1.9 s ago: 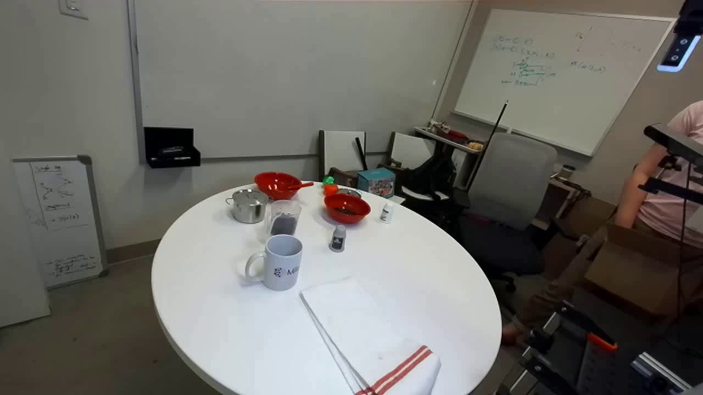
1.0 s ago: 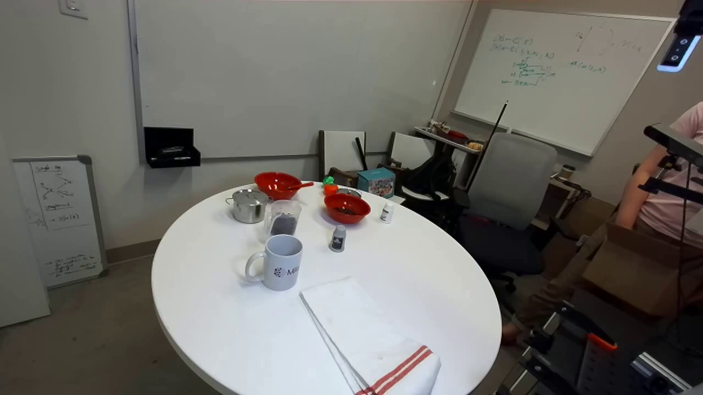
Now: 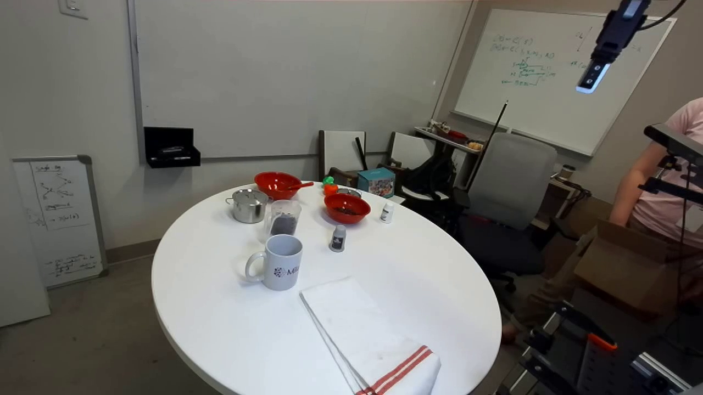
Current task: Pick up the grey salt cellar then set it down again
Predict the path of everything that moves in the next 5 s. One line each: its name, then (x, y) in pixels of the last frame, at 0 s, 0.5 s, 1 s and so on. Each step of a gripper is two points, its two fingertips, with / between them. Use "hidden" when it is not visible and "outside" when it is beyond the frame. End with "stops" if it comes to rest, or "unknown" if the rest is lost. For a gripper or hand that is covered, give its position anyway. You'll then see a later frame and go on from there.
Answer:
gripper: (584, 85)/(580, 91) (526, 119)/(523, 128) (518, 120)/(513, 129) (498, 109)/(490, 117) (454, 120)/(446, 129) (431, 132)/(422, 142) (433, 135)/(418, 143) (421, 148)/(400, 154) (387, 154)/(366, 160) (371, 154)/(350, 161) (373, 157)/(352, 164)

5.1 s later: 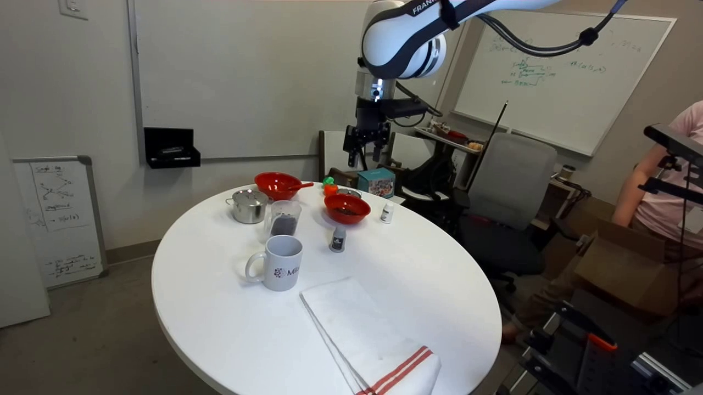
gripper: (375, 161)/(354, 168) (379, 181)/(357, 189) (375, 199)/(352, 206) (362, 209)/(340, 217) (357, 214)/(336, 222) (356, 219)/(335, 228) (354, 225)/(335, 234) (346, 226)/(338, 229) (342, 220)/(342, 220) (344, 212)/(336, 215) (350, 213)/(333, 219)

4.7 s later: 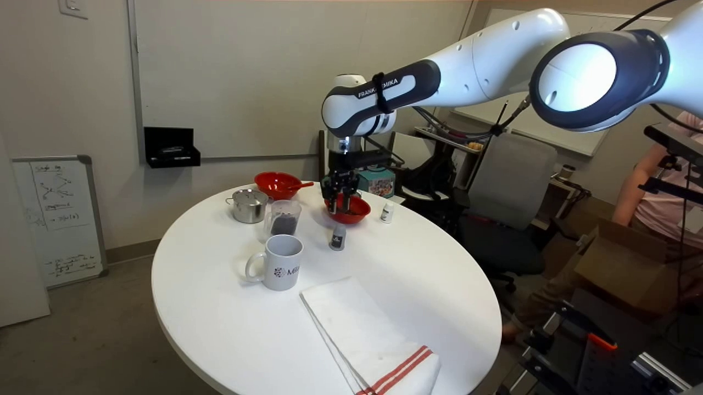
grey salt cellar: (338, 238) (338, 238) (338, 238) (335, 225) (334, 211) (344, 198) (351, 197) (356, 201) (355, 204) (354, 198) (356, 191)
gripper: (346, 210)/(334, 214) (353, 217)/(333, 224) (353, 229)/(337, 236) (344, 228)/(336, 232) (340, 204)/(331, 207) (356, 189)/(347, 192) (359, 187)/(350, 190) (366, 192)/(355, 194) (360, 200)/(348, 199) (362, 193)/(350, 191) (360, 184)/(350, 181)

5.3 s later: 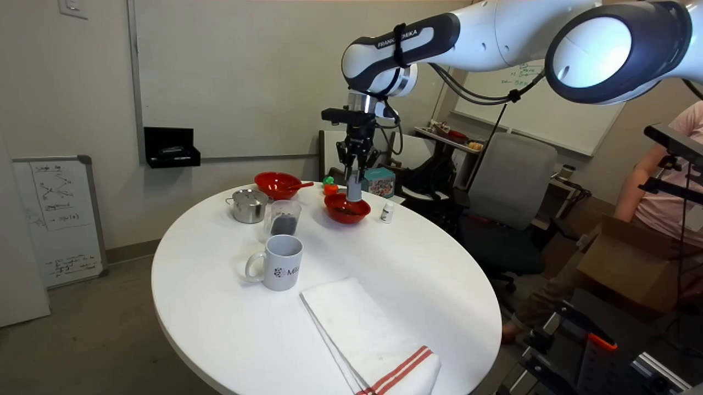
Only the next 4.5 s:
grey salt cellar: (354, 189) (357, 185) (354, 183) (352, 182) (351, 195) (351, 208) (341, 214) (332, 216) (335, 227) (337, 230)
gripper: (359, 184)/(350, 181) (360, 181)/(352, 178) (358, 178)/(353, 174) (353, 177)/(349, 174) (351, 179)/(347, 175) (353, 203)/(348, 199) (343, 211)/(337, 206) (336, 213)/(329, 208) (340, 224)/(333, 219) (344, 227)/(334, 220)

